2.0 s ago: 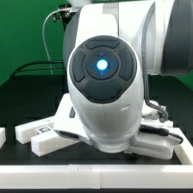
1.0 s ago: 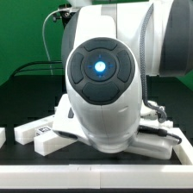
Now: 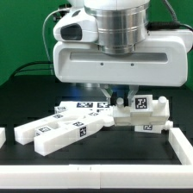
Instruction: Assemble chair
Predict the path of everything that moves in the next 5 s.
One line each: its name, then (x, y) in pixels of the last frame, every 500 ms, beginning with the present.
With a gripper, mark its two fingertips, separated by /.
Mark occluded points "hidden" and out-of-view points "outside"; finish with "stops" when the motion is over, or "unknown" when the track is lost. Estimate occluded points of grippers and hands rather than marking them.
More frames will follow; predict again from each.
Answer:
white chair seat: (141, 113) (157, 131) (159, 140) (161, 144) (162, 146) (162, 146) (162, 146) (162, 146) (159, 145) (154, 144) (155, 124)
gripper: (116, 104)/(123, 104) (132, 108)/(139, 108) (133, 113)/(141, 112) (137, 117)/(145, 117) (136, 117)/(147, 117) (114, 117)/(157, 116) (117, 130)/(160, 131) (115, 145)/(156, 147) (112, 146)/(152, 149) (122, 147)/(142, 149) (124, 119)/(144, 119)

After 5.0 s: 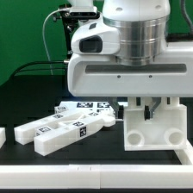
white chair seat: (155, 124) (153, 141) (156, 144) (157, 145) (157, 145) (153, 145) (153, 150) (154, 152) stops
gripper: (124, 119)/(144, 119) (122, 132)/(141, 132) (126, 139)/(145, 139) (126, 139)/(145, 139) (126, 139)/(145, 139) (122, 139)/(141, 139) (126, 139)/(145, 139) (117, 139)/(155, 140) (113, 135)/(152, 136) (104, 140)/(141, 140) (109, 145)/(145, 145)

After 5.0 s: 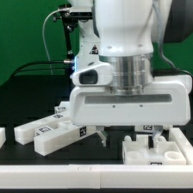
white chair seat: (154, 152) (154, 152) (157, 152) (158, 154) (157, 155) stops
gripper: (109, 145)/(145, 145) (113, 154)/(148, 153) (123, 154)/(137, 154) (127, 156)/(128, 156) (127, 156)/(128, 156) (118, 140)/(144, 139) (115, 131)/(149, 132) (116, 129)/(149, 134) (134, 115)/(155, 125) (142, 112)/(153, 124) (147, 108)/(150, 120)

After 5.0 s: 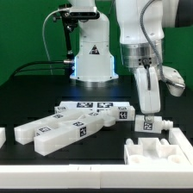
white threaded chair leg: (153, 124) (153, 124) (153, 124) (157, 118) (156, 118) (153, 120) stops
gripper: (147, 108)/(150, 120) (149, 119)/(150, 131) (150, 123)/(151, 128) (154, 118)/(157, 122) (153, 118)/(161, 122) (147, 120)/(157, 123) (132, 117)/(156, 122) (131, 114)/(157, 120) (129, 116)/(155, 119) (130, 119)/(156, 126) (137, 119)/(162, 125)

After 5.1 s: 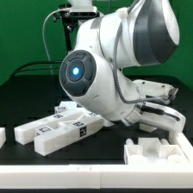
white threaded chair leg: (152, 121) (153, 120) (136, 96) (136, 102) (158, 106) (165, 121) (167, 125) (182, 132) (182, 137) (183, 141) (184, 141)
gripper: (138, 119)/(160, 125) (143, 118)/(154, 121) (125, 94)/(138, 95) (127, 100)/(140, 100) (147, 95)/(164, 94) (155, 105)/(174, 105) (156, 109)/(175, 108) (172, 116)/(191, 115) (171, 122)/(189, 122) (174, 126)/(191, 126) (174, 126)/(191, 126)

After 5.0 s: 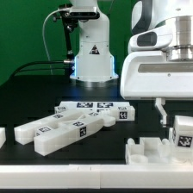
white threaded chair leg: (184, 141) (183, 142) (179, 142) (180, 142) (181, 143) (181, 144) (181, 145) (181, 145) (182, 144) (180, 145) (178, 145)
gripper: (174, 126)/(191, 126) (153, 124)/outside (150, 121)/(191, 125) (162, 124)/outside (173, 125)/(191, 128) (173, 123)/(187, 129) (169, 124)/(176, 130) (165, 124)/outside (163, 125)/outside (164, 129)/outside (170, 128)/(187, 131)

